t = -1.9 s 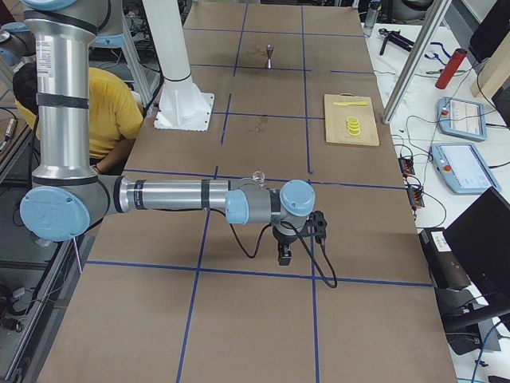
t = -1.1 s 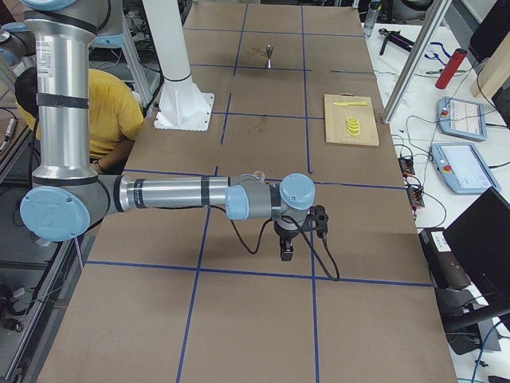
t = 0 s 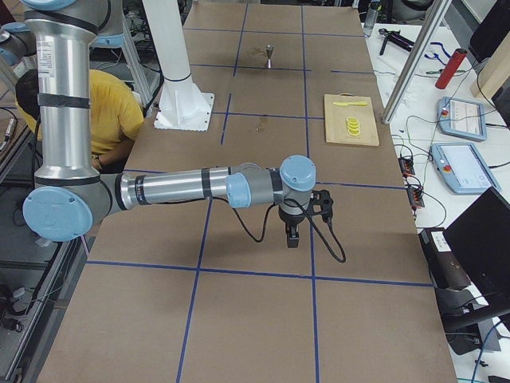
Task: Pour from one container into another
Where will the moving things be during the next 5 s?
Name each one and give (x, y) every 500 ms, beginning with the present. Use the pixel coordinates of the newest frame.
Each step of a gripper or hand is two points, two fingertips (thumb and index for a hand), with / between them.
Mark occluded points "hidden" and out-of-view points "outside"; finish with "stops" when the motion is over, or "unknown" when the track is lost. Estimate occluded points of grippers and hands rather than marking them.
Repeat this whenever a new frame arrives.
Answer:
robot's left gripper: outside/(279, 5) (285, 13)/(278, 16) (283, 27)/(275, 31) (277, 30)/(270, 33) (276, 33)/(270, 36) (269, 39)/(264, 44) (264, 43)/(259, 50) (264, 50)/(260, 57) (264, 57)/(260, 64) (265, 59)/(261, 67) (269, 56)/(266, 64)

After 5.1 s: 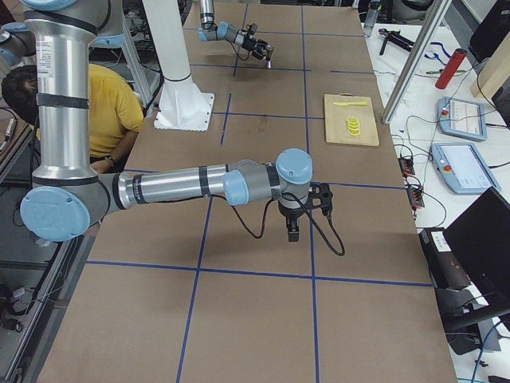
steel jigger: (269, 57) (269, 56) (269, 56) (269, 55) (269, 53) (269, 54) (269, 59) (271, 62) (273, 63) (276, 65) (278, 66)
robot's left gripper: (270, 57)/(267, 65) (270, 60)/(267, 67) (271, 63)/(269, 67) (271, 63)/(270, 65) (270, 63)/(270, 64) (270, 60)/(269, 61) (271, 67)/(269, 69) (273, 70)/(271, 72) (278, 74)/(276, 76) stops
robot's right gripper: (290, 211)/(292, 237) (290, 211)/(292, 237) (290, 211)/(292, 237) (291, 210)/(293, 236) (292, 208)/(296, 234) (296, 204)/(301, 230) (295, 183)/(301, 207) (284, 154)/(288, 177) (263, 146)/(265, 165) (252, 143)/(252, 160) (250, 156)/(250, 172)

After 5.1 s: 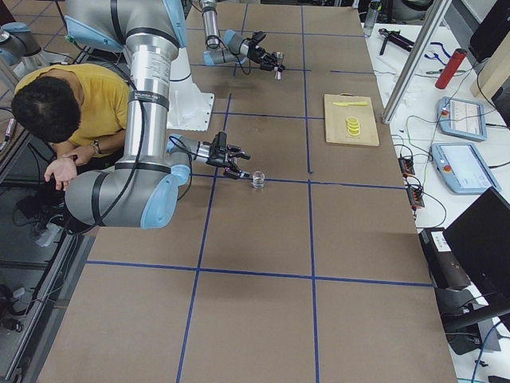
small clear glass cup: (258, 180) (258, 180) (258, 180) (258, 180) (258, 180) (258, 180) (258, 180) (258, 180) (260, 175) (265, 159) (270, 144)
hand on the left: (46, 180)/(58, 189) (46, 185)/(58, 194) (45, 199)/(56, 206) (44, 214)/(53, 219) (43, 228)/(51, 232) (39, 233)/(43, 238) (40, 235)/(44, 241) (46, 233)/(50, 240) (51, 233)/(55, 240) (55, 234)/(59, 240) (58, 235)/(62, 240)
hand on the right: (64, 153)/(61, 160) (62, 149)/(60, 157) (63, 145)/(60, 152) (64, 142)/(61, 148) (65, 138)/(62, 143) outside outside outside (53, 142)/(45, 152) stops
robot's right gripper: (250, 160)/(250, 176) (250, 167)/(250, 184) (251, 169)/(250, 185) (254, 172)/(253, 188) (257, 172)/(256, 187) (258, 174)/(257, 188) (260, 174)/(259, 188) (262, 174)/(261, 188) (264, 177)/(263, 186) (267, 169)/(267, 176) (275, 143)/(276, 149)

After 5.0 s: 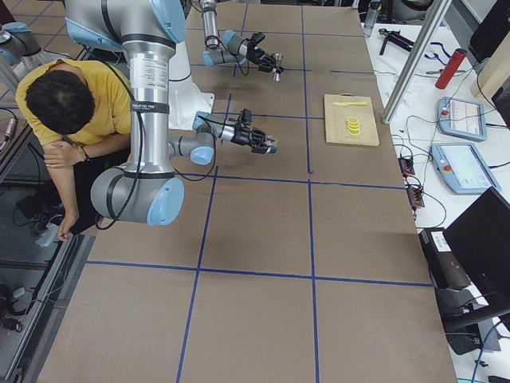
steel jigger: (277, 68) (277, 71) (277, 75) (278, 80) (278, 83) (279, 85) stops
small clear glass cup: (270, 144) (275, 115) (279, 86) (280, 76) (280, 73) stops
hand on the left: (58, 235)/(62, 240) (64, 233)/(70, 238) (70, 231)/(78, 235) (69, 231)/(76, 235) (68, 230)/(75, 234) (68, 229)/(75, 233) (68, 228)/(74, 232) (66, 227)/(73, 232) stops
hand on the right: (53, 143)/(44, 151) (53, 146)/(43, 152) (53, 148)/(43, 153) (52, 146)/(44, 151) (53, 145)/(44, 150) (53, 144)/(44, 149) (54, 144)/(45, 148) (57, 145)/(47, 150) (60, 149)/(51, 154) (65, 159)/(58, 166) (70, 168)/(64, 178)
robot's left gripper: (280, 76)/(278, 78) (281, 80)/(279, 82) (281, 85)/(278, 87) (280, 89)/(278, 91) (281, 96)/(279, 98) stops
robot's right gripper: (275, 143)/(276, 150) (282, 114)/(283, 121) (282, 89)/(285, 95) (283, 75)/(286, 79) (283, 70)/(287, 73) (284, 70)/(288, 73) (284, 72)/(288, 74) stops

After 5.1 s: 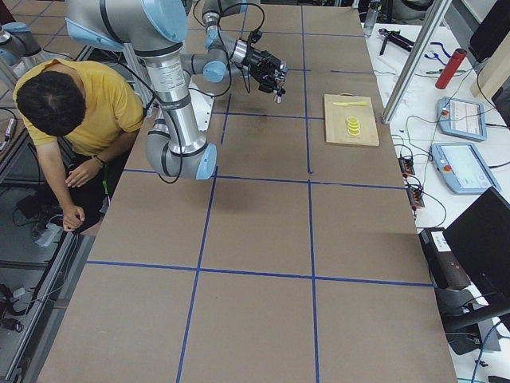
steel jigger: (279, 89) (279, 88) (279, 88) (278, 88) (278, 88) (278, 88) (277, 88) (277, 87) (277, 86) (279, 76) (280, 66)
small clear glass cup: (281, 69) (282, 70) (282, 70) (282, 71) (282, 71) (282, 71) (282, 71) (282, 71) (283, 71) (281, 89) (279, 106)
hand on the left: (65, 227)/(69, 231) (72, 210)/(78, 213) (78, 196)/(85, 199) (79, 191)/(86, 194) (80, 188)/(88, 191) (83, 189)/(90, 191) (85, 189)/(93, 191) (84, 191)/(90, 194) (81, 194)/(87, 198) (83, 195)/(90, 199) (86, 197)/(94, 200)
hand on the right: (71, 171)/(66, 181) (66, 166)/(68, 176) (62, 163)/(70, 171) (63, 162)/(71, 170) (63, 162)/(72, 170) (64, 163)/(73, 171) stops
robot's left gripper: (281, 98)/(279, 100) (281, 98)/(279, 100) (281, 98)/(278, 100) (281, 98)/(278, 100) (281, 98)/(278, 100) (281, 98)/(278, 100) (280, 98)/(277, 100) (280, 98)/(277, 100) (280, 96)/(277, 98) (281, 90)/(278, 91) (284, 77)/(281, 79)
robot's right gripper: (282, 75)/(287, 72) (282, 76)/(287, 72) (283, 76)/(288, 71) (283, 76)/(289, 71) (284, 76)/(289, 71) (284, 76)/(289, 70) (284, 75)/(289, 70) (284, 74)/(289, 72) (286, 72)/(288, 76) (286, 84)/(287, 91) (283, 107)/(284, 116)

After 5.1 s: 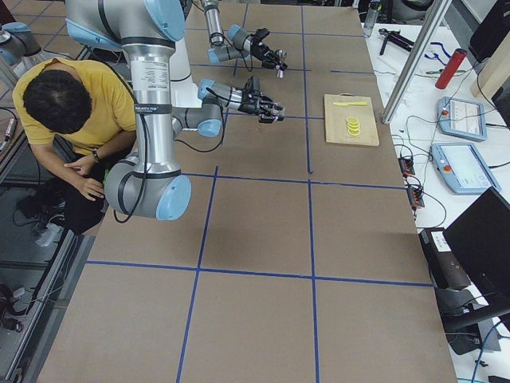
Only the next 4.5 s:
steel jigger: (280, 64) (277, 45) (274, 32) (272, 33) (270, 33) (267, 35) (264, 39) (263, 40) stops
hand on the left: (86, 197)/(95, 200) (85, 195)/(93, 198) (84, 194)/(92, 196) (84, 193)/(92, 196) (80, 196)/(87, 199) (77, 197)/(84, 200) (75, 198)/(81, 201) (74, 200)/(80, 203) (72, 202)/(78, 205) (71, 203)/(77, 207)
robot's left gripper: (283, 73)/(281, 75) (279, 48)/(277, 49) (275, 41)/(274, 43) (273, 41)/(272, 43) (271, 40)/(270, 42) (267, 45)/(266, 47) (265, 46)/(264, 48) (263, 49)/(262, 50) stops

